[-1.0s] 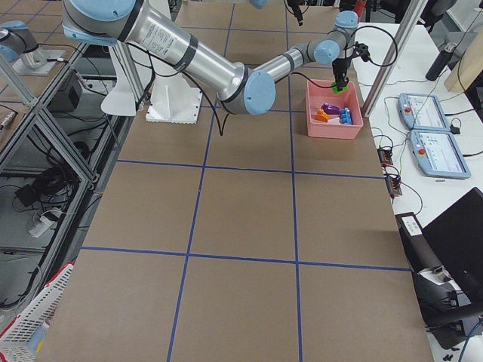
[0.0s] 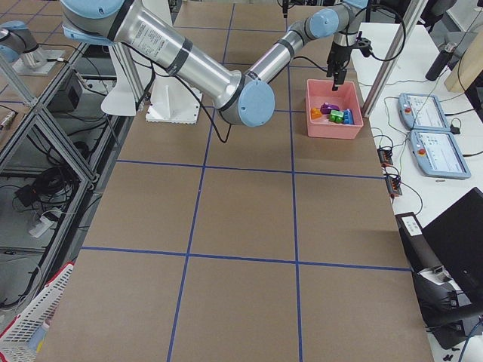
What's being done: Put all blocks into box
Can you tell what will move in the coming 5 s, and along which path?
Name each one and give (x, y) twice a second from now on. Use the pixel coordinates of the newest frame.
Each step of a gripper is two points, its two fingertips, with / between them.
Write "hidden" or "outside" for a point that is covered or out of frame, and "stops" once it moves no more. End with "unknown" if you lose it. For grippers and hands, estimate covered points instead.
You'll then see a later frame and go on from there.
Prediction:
robot's left gripper: (287, 9)/(286, 18) outside/(276, 6) outside outside outside outside stops
robot's right gripper: (329, 77)/(334, 90) (318, 113)/(325, 129) (306, 163)/(316, 183) (296, 192)/(304, 216) (273, 224)/(277, 251) (265, 225)/(269, 252) (266, 231)/(269, 259) (268, 236)/(271, 264) (273, 223)/(277, 250) (270, 224)/(273, 252) (269, 226)/(271, 254)

